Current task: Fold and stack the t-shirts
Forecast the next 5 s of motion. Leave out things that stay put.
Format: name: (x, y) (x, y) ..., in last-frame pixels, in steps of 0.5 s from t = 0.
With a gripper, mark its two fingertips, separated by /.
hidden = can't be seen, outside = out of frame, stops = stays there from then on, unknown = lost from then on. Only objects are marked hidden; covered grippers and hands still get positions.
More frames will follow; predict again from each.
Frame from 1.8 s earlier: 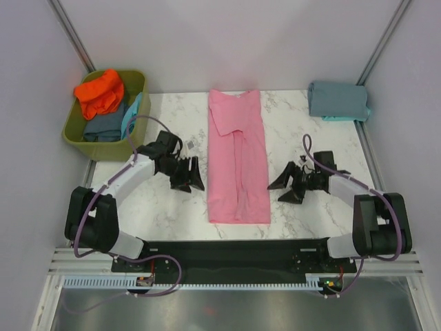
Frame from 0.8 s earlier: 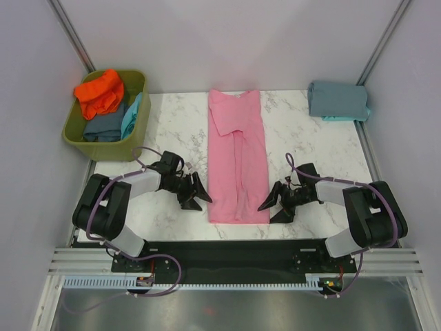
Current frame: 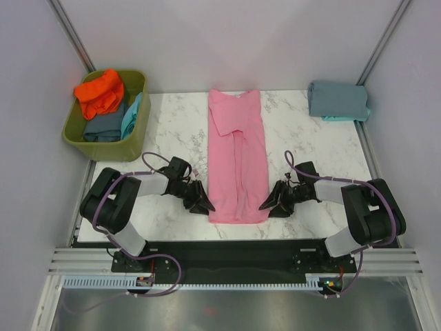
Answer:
pink t-shirt: (238, 158) (238, 157) (237, 151) (236, 132) (236, 129) (236, 129) (236, 129) (236, 129) (236, 129) (235, 128) (235, 132)
robot's left gripper: (210, 213)/(214, 209) (211, 211)/(211, 211) (215, 193)/(215, 193) (211, 140)/(211, 140) (212, 131)/(212, 131) (200, 137)/(214, 132) (199, 168)/(212, 161) (208, 167)/(218, 161) (211, 166)/(216, 163) (212, 164)/(212, 164) (212, 155)/(212, 155)
robot's right gripper: (259, 208)/(265, 215) (263, 212)/(263, 213) (263, 193)/(263, 193) (264, 140)/(264, 140) (259, 130)/(259, 130) (269, 126)/(274, 132) (269, 157)/(274, 164) (259, 160)/(264, 167) (260, 161)/(263, 165) (264, 161)/(264, 161) (267, 155)/(267, 155)

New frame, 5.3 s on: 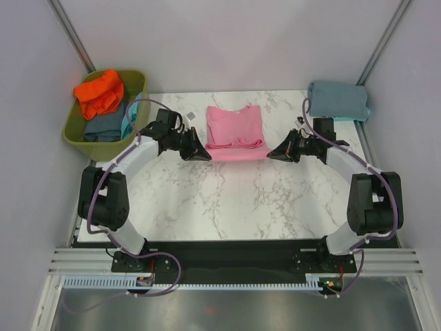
pink t-shirt: (236, 135) (236, 139) (235, 139) (235, 140) (234, 136) (234, 136) (234, 136) (234, 136) (235, 135) (241, 133) (275, 112)
robot's left gripper: (210, 158)/(210, 158) (208, 155)/(208, 155) (207, 155)/(207, 155) (211, 131)/(211, 131) (199, 115)/(214, 112) (210, 109)/(222, 109) (234, 137)/(245, 137) (236, 141)/(247, 142) (235, 142)/(246, 142) (223, 132)/(235, 134) (197, 135)/(211, 137)
robot's right gripper: (268, 156)/(268, 156) (270, 156)/(270, 156) (269, 152)/(269, 152) (264, 127)/(264, 127) (251, 111)/(257, 116) (272, 115)/(279, 120) (265, 130)/(271, 136) (261, 130)/(265, 136) (249, 134)/(252, 138) (256, 132)/(256, 132) (298, 98)/(298, 98)

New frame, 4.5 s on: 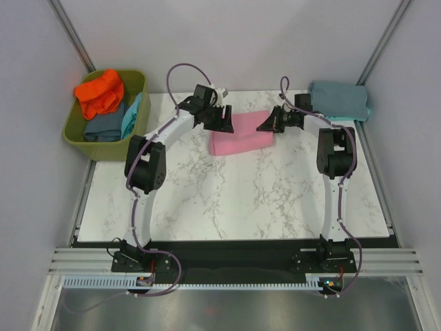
pink t-shirt: (241, 133) (275, 112) (300, 100) (314, 97) (327, 94) (331, 89) (335, 86) (335, 91) (334, 95) stops
robot's left gripper: (220, 130)/(232, 132) (197, 137)/(211, 139) (197, 141)/(210, 144) (202, 144)/(215, 147) (209, 147)/(222, 152) (209, 146)/(222, 152) (210, 146)/(223, 151) (210, 146)/(222, 152) (211, 147)/(225, 153) (207, 127)/(223, 134) (204, 140)/(220, 148)
robot's right gripper: (259, 130)/(259, 130) (300, 96)/(300, 96) (314, 92)/(314, 92) (336, 91)/(336, 91) (347, 86)/(347, 86) (348, 79)/(348, 79) (352, 74)/(352, 74) (355, 84)/(355, 84) (351, 88)/(370, 87) (349, 61)/(369, 65) (320, 92)/(326, 104)

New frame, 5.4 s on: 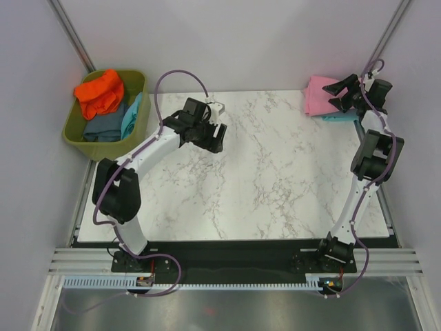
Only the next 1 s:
robot's left gripper: (207, 143)/(222, 150) (213, 138)/(228, 147) (196, 113)/(214, 124)
robot's right gripper: (324, 89)/(330, 100) (331, 95)/(336, 107) (340, 74)/(352, 84)

